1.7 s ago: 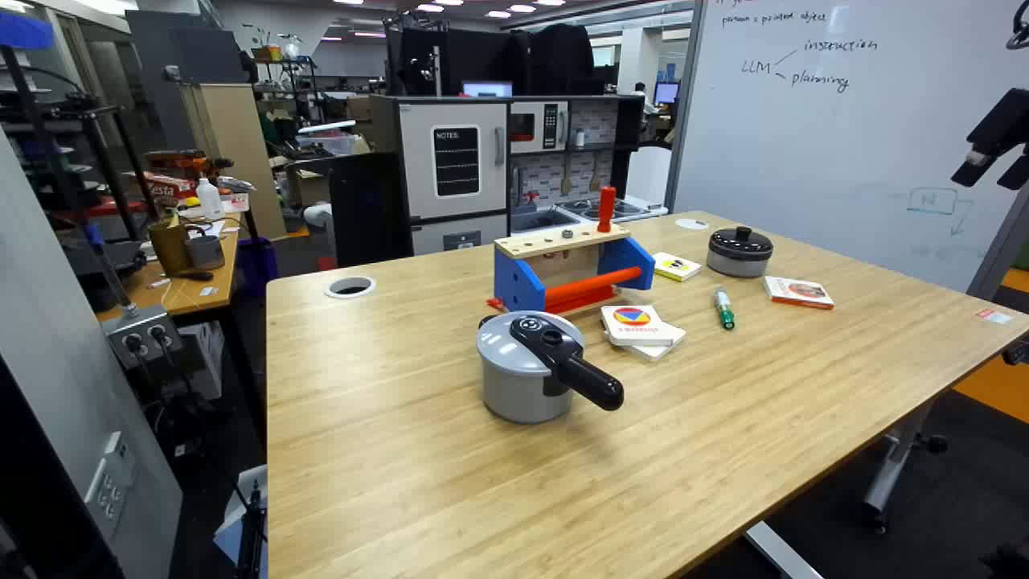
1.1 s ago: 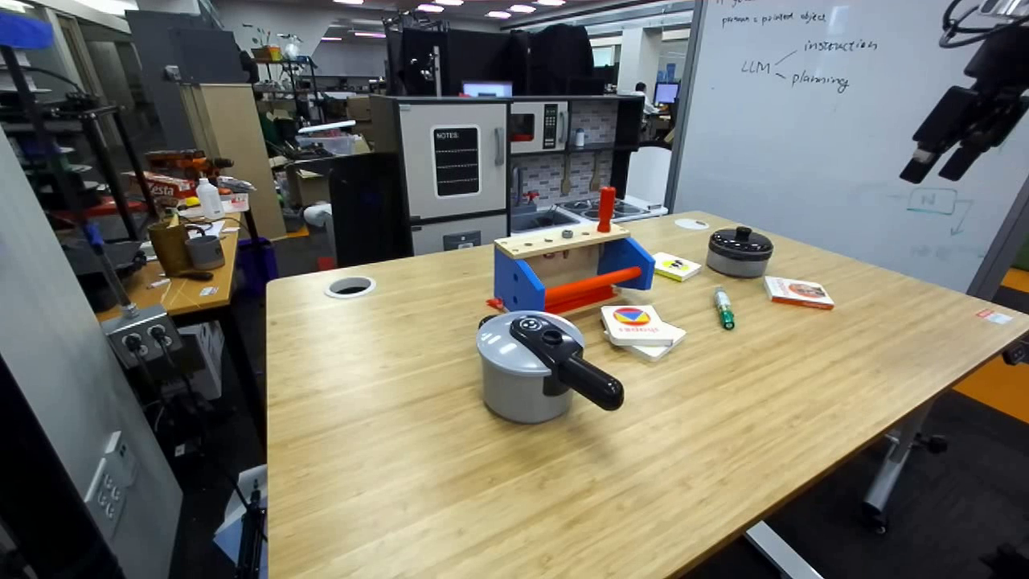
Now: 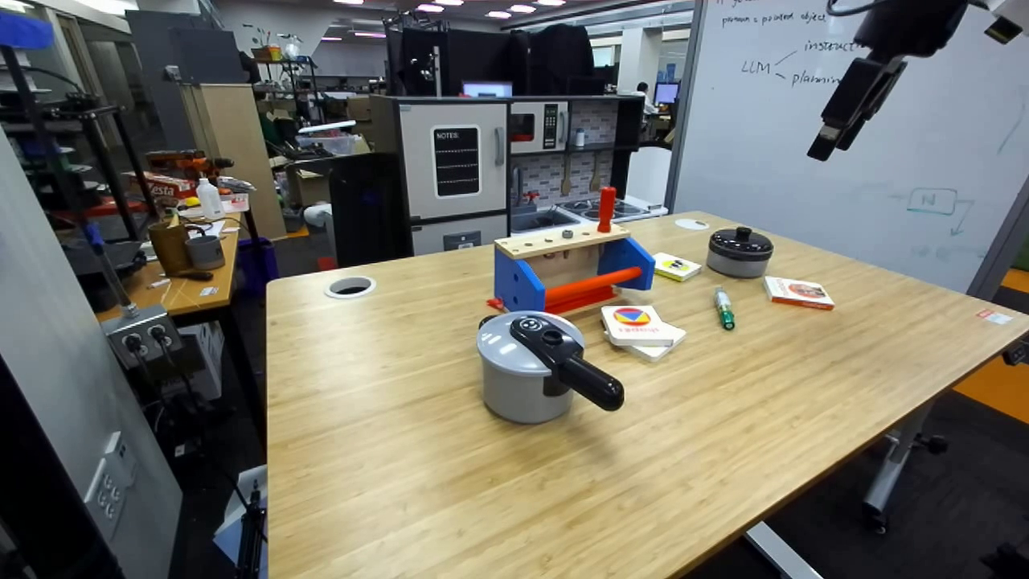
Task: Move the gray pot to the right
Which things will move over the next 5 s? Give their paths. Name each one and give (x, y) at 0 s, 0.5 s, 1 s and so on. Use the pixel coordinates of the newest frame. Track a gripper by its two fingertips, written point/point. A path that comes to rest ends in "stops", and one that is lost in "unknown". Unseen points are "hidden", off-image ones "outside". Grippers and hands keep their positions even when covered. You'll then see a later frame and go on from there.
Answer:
gripper: (836, 145)/(818, 156) (834, 138)/(826, 147) (813, 153)/(822, 166) (788, 160)/(798, 174) (797, 162)/(805, 177) (823, 173)/(836, 189) (775, 187)/(790, 206) (712, 210)/(718, 230) (696, 219)/(708, 231) (693, 221)/(704, 234) (712, 237)/(719, 251)

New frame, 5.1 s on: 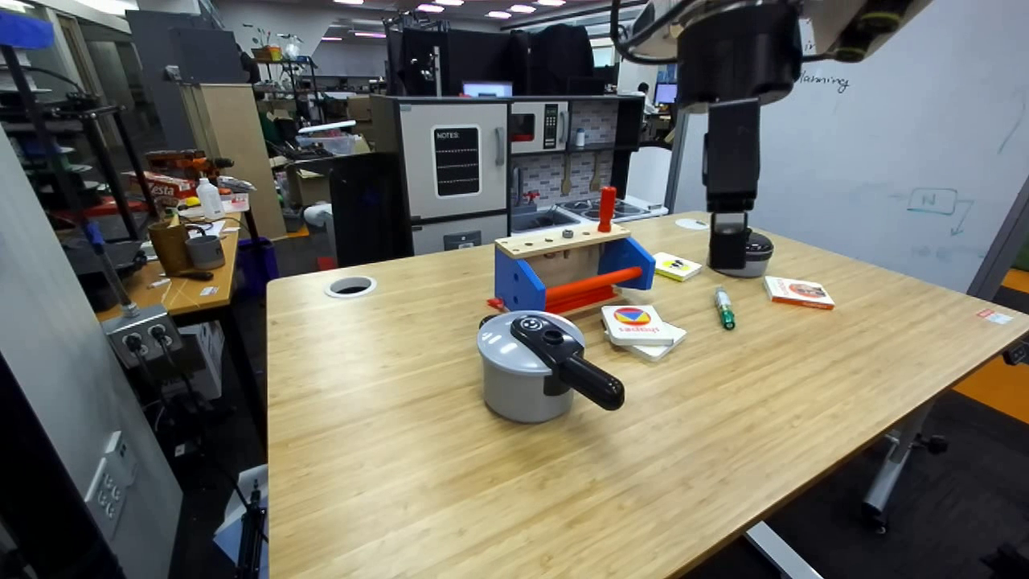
gripper: (720, 248)/(724, 263) (721, 289)/(704, 308) (663, 287)/(638, 311) (646, 293)/(624, 320) (640, 306)/(618, 336) (636, 334)/(615, 366) (625, 354)/(604, 387) (621, 366)/(598, 399) (622, 371)/(601, 404) (613, 353)/(591, 383) (611, 370)/(596, 393)

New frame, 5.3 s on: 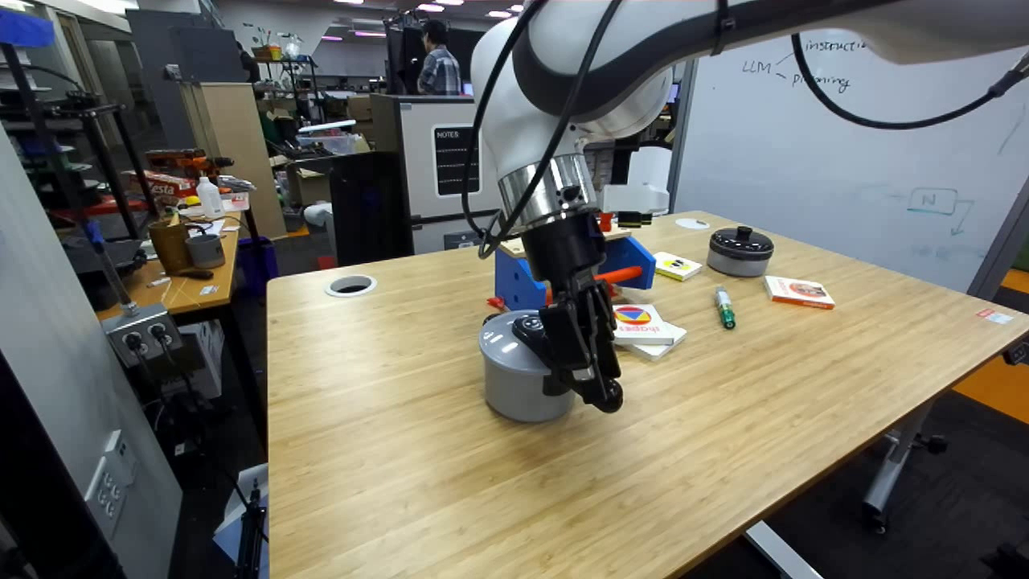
gray pot with long black handle: (540, 368) (528, 372) (526, 355) (556, 331) (604, 308) (651, 286) (691, 281) (716, 280) (736, 278) (751, 281) (769, 289)
gripper: (609, 378)/(596, 400) (605, 390)/(594, 408) (608, 367)/(601, 377) (617, 327)/(610, 334) (669, 277)/(660, 281) (730, 293)/(718, 295) (772, 300)/(758, 302) (794, 302)/(778, 303) (815, 301)/(798, 299) (834, 308)/(816, 305) (841, 314)/(817, 308)

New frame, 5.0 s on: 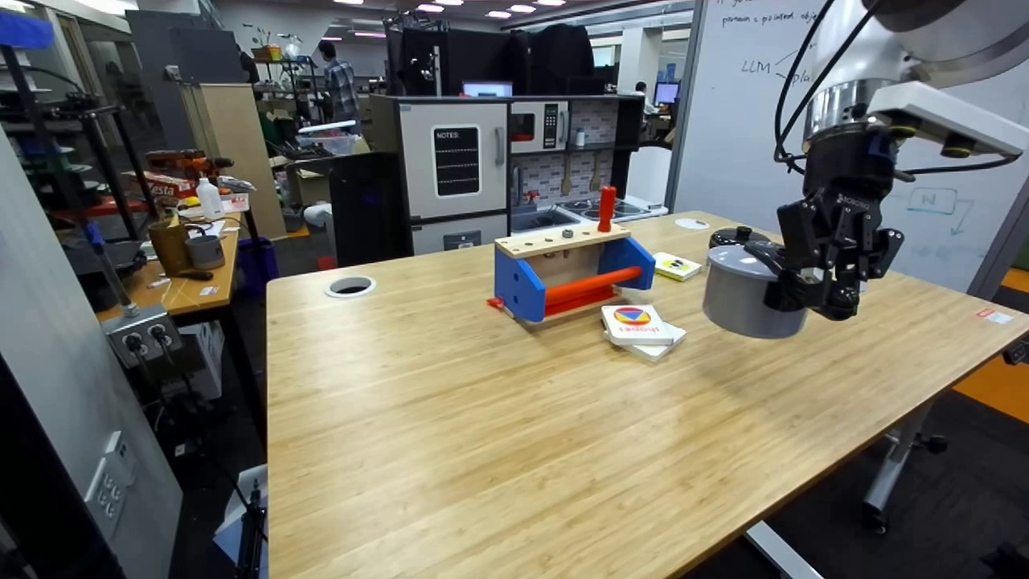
gray pot with long black handle: (769, 289) (784, 292) (815, 304) (839, 284) (841, 287) (834, 289) (826, 290) (820, 294) (820, 310) (820, 326) (814, 332)
gripper: (841, 314)/(817, 308) (846, 315)/(818, 307) (883, 329)/(853, 323) (906, 310)/(874, 303) (904, 314)/(872, 308) (883, 304)/(854, 297) (865, 293)/(839, 284) (880, 325)/(853, 316) (882, 345)/(854, 337) (878, 359)/(850, 351) (865, 367)/(837, 358)

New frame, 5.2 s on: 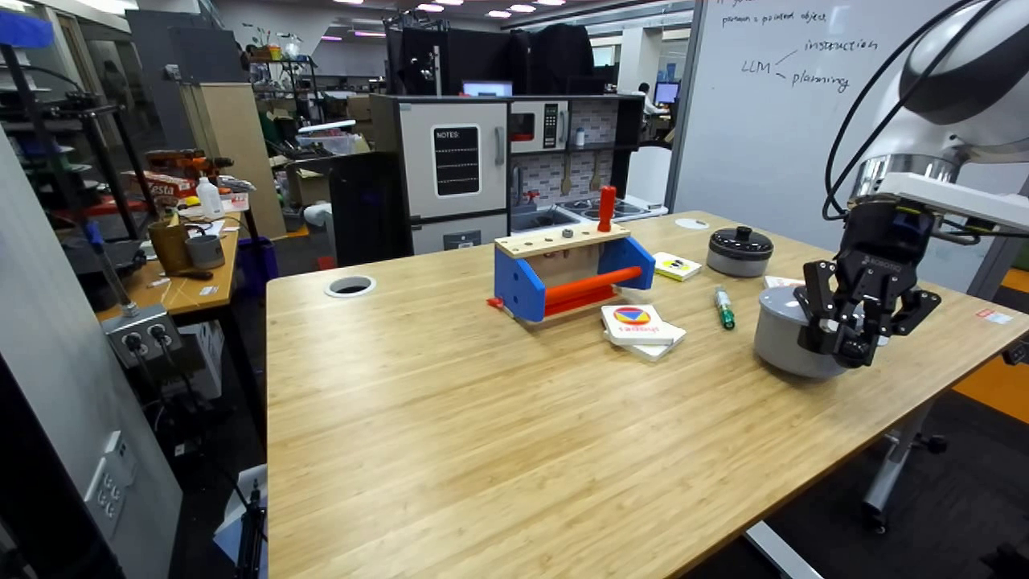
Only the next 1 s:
gripper: (859, 364)/(832, 355) (871, 354)/(816, 335) (892, 341)/(818, 314)

